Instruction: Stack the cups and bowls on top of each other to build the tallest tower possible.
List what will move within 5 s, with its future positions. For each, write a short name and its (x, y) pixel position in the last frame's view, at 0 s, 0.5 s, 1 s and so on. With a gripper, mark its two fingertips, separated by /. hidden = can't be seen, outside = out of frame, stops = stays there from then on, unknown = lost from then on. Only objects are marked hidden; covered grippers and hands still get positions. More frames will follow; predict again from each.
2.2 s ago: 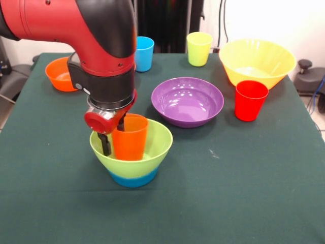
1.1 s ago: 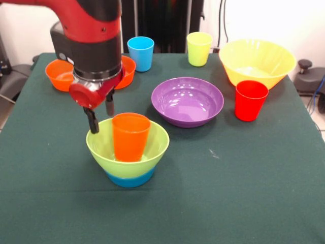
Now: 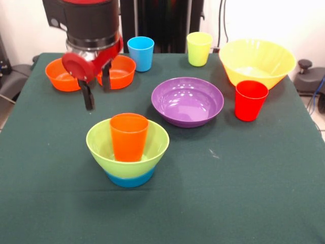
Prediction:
gripper: (107, 89)/(96, 102) (99, 44)/(86, 58) (90, 27)/(76, 40) (91, 32)/(79, 44) (97, 40)/(85, 52) (100, 45)/(89, 57) (106, 45)/(95, 58) (108, 45)/(98, 57) (106, 44)/(96, 57) (104, 44)/(94, 56) (103, 44)/(93, 56)

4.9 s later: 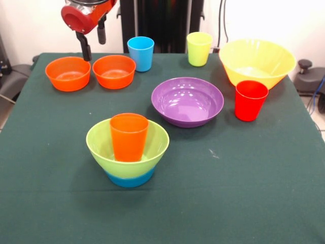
gripper: (103, 44)/(93, 56) (106, 43)/(96, 56) (118, 47)/(109, 59) (135, 48)/(127, 60) (160, 40)/(153, 50) (183, 35)/(175, 44) (184, 39)/(174, 47) (182, 47)/(172, 55) (180, 48)/(171, 56) (179, 48)/(169, 56) (184, 48)/(175, 56)

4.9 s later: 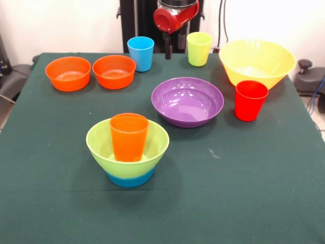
gripper: (183, 48)/(174, 56) (185, 48)/(175, 56) (184, 51)/(175, 59) (178, 57)/(168, 64) (150, 62)/(139, 69) (148, 69)/(138, 77) (155, 77)/(145, 85) (156, 95)/(141, 102) (165, 99)/(149, 105) (173, 94)/(158, 101) (180, 92)/(166, 98)

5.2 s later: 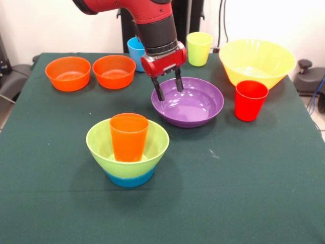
purple bowl: (187, 102) (187, 102) (187, 102) (186, 102) (186, 102) (186, 102) (186, 102) (184, 101) (180, 100) (182, 97) (179, 95)
gripper: (182, 91)/(168, 97) (178, 88)/(166, 95) (174, 87)/(161, 93) (173, 87)/(160, 93) (171, 88)/(158, 94) (167, 90)/(153, 95) (169, 91)/(155, 96) (164, 92)/(152, 97) (160, 91)/(147, 94) (155, 90)/(143, 94) (152, 92)/(139, 95)

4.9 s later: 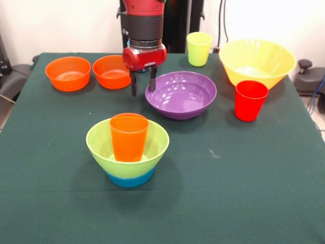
purple bowl: (181, 96) (173, 91) (173, 84) (179, 86) (186, 87) (189, 87) (187, 88) (185, 88) (184, 88) (176, 86) (163, 80)
gripper: (153, 91)/(141, 94) (151, 93)/(138, 97) (158, 93)/(145, 98) (164, 94)/(152, 100) (164, 95)/(152, 100) (163, 95)/(150, 100) (163, 96)/(152, 100) (161, 97)/(161, 97) (160, 97)/(160, 97) (153, 87)/(153, 87) (144, 76)/(144, 76)

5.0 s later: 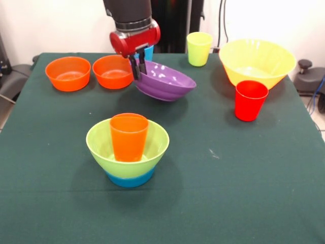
purple bowl: (164, 80) (163, 75) (172, 64) (172, 52) (169, 48) (163, 46) (154, 50) (149, 59) (148, 67) (142, 73) (137, 76)
gripper: (144, 77)/(144, 77) (144, 71)/(144, 71) (149, 59)/(149, 59) (149, 50)/(149, 50) (144, 45)/(144, 45) (135, 45)/(135, 45) (121, 51)/(121, 51) (114, 62)/(114, 62) (114, 72)/(114, 72) (104, 82)/(104, 82) (95, 83)/(95, 83)

